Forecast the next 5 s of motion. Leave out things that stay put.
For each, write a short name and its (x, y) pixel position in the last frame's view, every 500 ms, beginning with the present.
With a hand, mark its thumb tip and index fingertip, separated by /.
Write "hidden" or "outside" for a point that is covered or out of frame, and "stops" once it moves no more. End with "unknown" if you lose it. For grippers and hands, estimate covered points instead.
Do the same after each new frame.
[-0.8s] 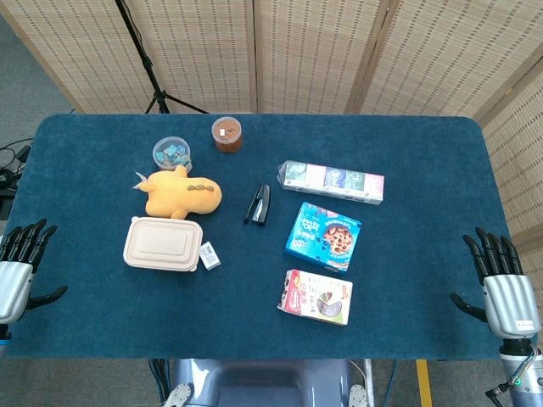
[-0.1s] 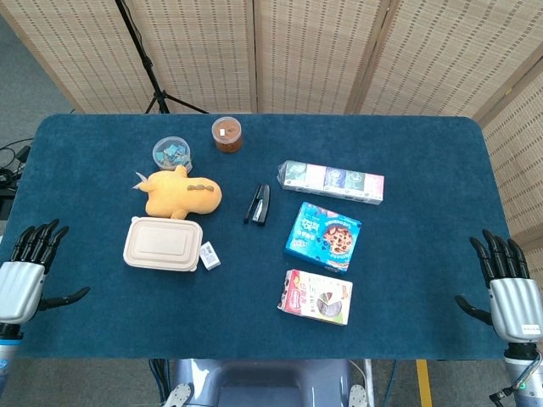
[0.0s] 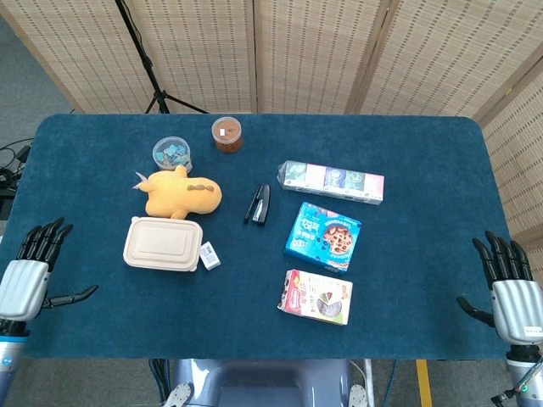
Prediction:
left robot hand: (98, 287)/(71, 226) (158, 241)/(140, 187) (208, 211)/(195, 163) (229, 205)/(215, 162) (225, 203)/(210, 162) (218, 201)/(203, 163) (199, 199)/(185, 162) (189, 196)/(174, 159) (222, 206)/(214, 163) (238, 211)/(232, 166) (223, 208)/(214, 167)
right robot hand: (458, 298)/(473, 239) (466, 291)/(485, 232) (476, 285)/(499, 226) (484, 282)/(511, 223) (485, 282)/(512, 224) (485, 282)/(512, 224) (483, 282)/(509, 224) (481, 282)/(506, 225) (484, 282)/(509, 224) (487, 282)/(514, 224) (487, 282)/(515, 224)

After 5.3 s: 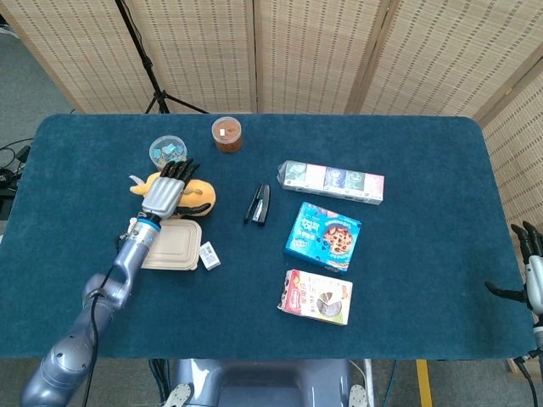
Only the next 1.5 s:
left robot hand: (210, 204)/(199, 165) (194, 198)/(181, 159) (185, 192)/(171, 153) (181, 189)/(170, 145)

